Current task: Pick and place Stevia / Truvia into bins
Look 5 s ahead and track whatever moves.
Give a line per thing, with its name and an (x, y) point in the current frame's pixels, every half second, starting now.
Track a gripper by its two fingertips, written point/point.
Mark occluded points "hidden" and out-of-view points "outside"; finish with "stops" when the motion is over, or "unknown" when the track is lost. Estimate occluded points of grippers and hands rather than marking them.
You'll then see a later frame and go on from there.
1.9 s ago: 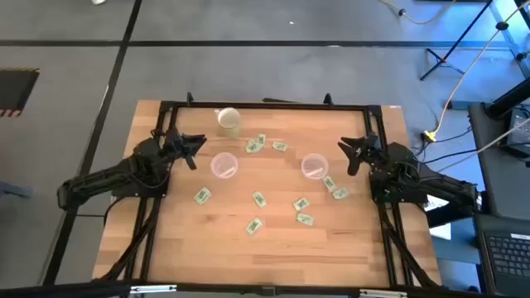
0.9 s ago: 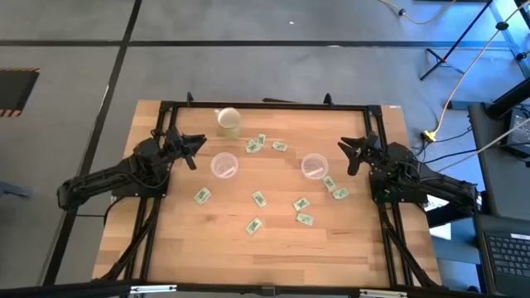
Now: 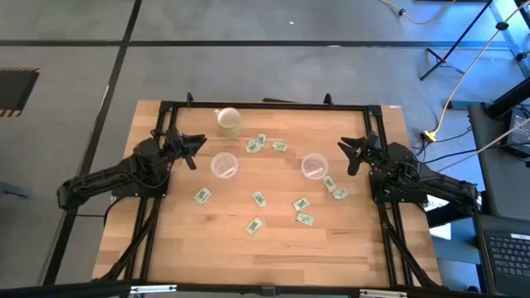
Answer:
robot's right gripper: (338, 143)/(341, 139) (338, 143)/(341, 139) (338, 143)/(341, 139) (338, 142)/(341, 138) (333, 160)/(335, 155) (334, 169)/(336, 164) (336, 180)/(337, 175) (330, 181)/(331, 175) (328, 183)/(329, 177) (329, 183)/(330, 179) (333, 182)/(333, 181)

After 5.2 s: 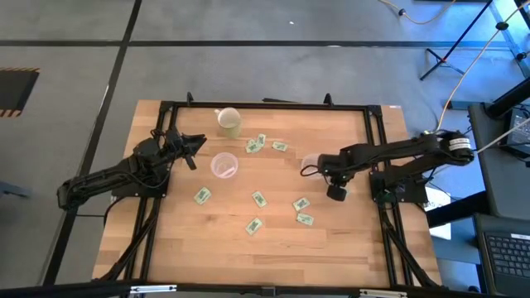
robot's right gripper: (334, 183)/(335, 182) (314, 170)/(314, 169) (315, 164)/(315, 163) (314, 167)/(316, 161) (339, 178)/(344, 172) (343, 188)/(349, 184) (345, 193)/(349, 190) (346, 191)/(346, 191) (338, 173)/(338, 173) (321, 160)/(321, 160) (319, 164)/(319, 164)

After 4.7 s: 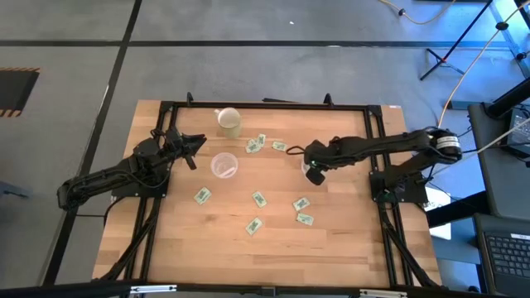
robot's left gripper: (205, 136)/(207, 139) (205, 136)/(207, 139) (205, 136)/(207, 139) (205, 136)/(206, 139) (205, 136)/(206, 139) (205, 136)/(206, 138) (205, 136)/(207, 139) (208, 143)/(209, 148) (214, 157)/(213, 166) (215, 186)/(214, 193) (203, 186)/(206, 193)
robot's right gripper: (320, 161)/(320, 161) (319, 164)/(319, 164) (315, 163)/(319, 156) (316, 127)/(321, 121) (319, 108)/(325, 103) (313, 109)/(318, 102) (305, 146)/(306, 138) (310, 148)/(311, 140) (323, 144)/(325, 136) stops

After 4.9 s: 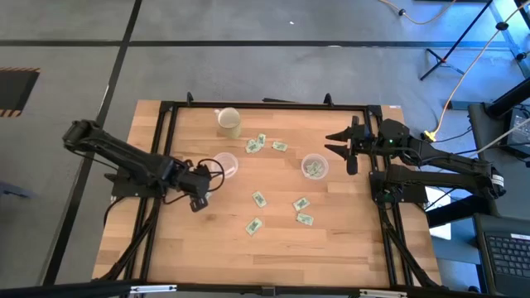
robot's left gripper: (203, 186)/(205, 193) (200, 189)/(203, 195) (202, 188)/(205, 194) (203, 192)/(205, 195) (203, 194)/(204, 195) (207, 194)/(207, 194) (221, 169)/(221, 169) (223, 162)/(223, 162) (223, 163)/(224, 165) (217, 167)/(218, 171) (206, 190)/(208, 193)

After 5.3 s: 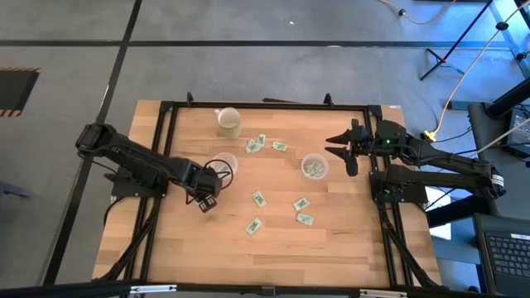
robot's left gripper: (203, 193)/(205, 196) (204, 198)/(205, 200) (201, 198)/(203, 200) (201, 200)/(202, 200) (205, 199)/(205, 199) (217, 188)/(217, 188) (223, 163)/(223, 164) (223, 165)/(223, 166) (222, 162)/(223, 164) (232, 151)/(233, 154) (226, 152)/(227, 155)
robot's right gripper: (325, 149)/(326, 141) (325, 149)/(326, 141) (325, 149)/(326, 141) (325, 149)/(326, 141) (325, 149)/(326, 141) (325, 149)/(326, 141) (325, 149)/(326, 141) (325, 149)/(326, 141) (325, 149)/(326, 142) (319, 156)/(320, 148) (306, 190)/(304, 182)

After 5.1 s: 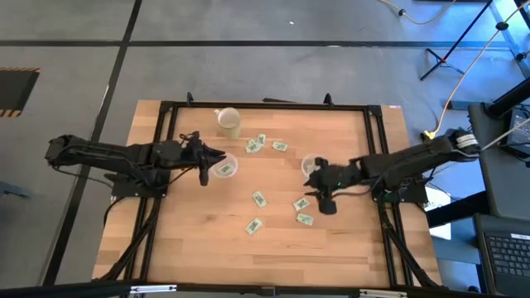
green sweetener packet: (301, 204) (301, 204) (301, 204) (301, 204) hidden hidden (311, 171) hidden hidden (315, 168) (315, 168)
robot's right gripper: (305, 195)/(304, 187) (305, 202)/(306, 194) (306, 201)/(307, 197) (305, 200)/(305, 199) (309, 182)/(309, 182) (322, 166)/(322, 166) (321, 165)/(321, 165) (321, 166)/(321, 164) (302, 189)/(302, 183) (309, 220)/(309, 215) (313, 223)/(314, 218)

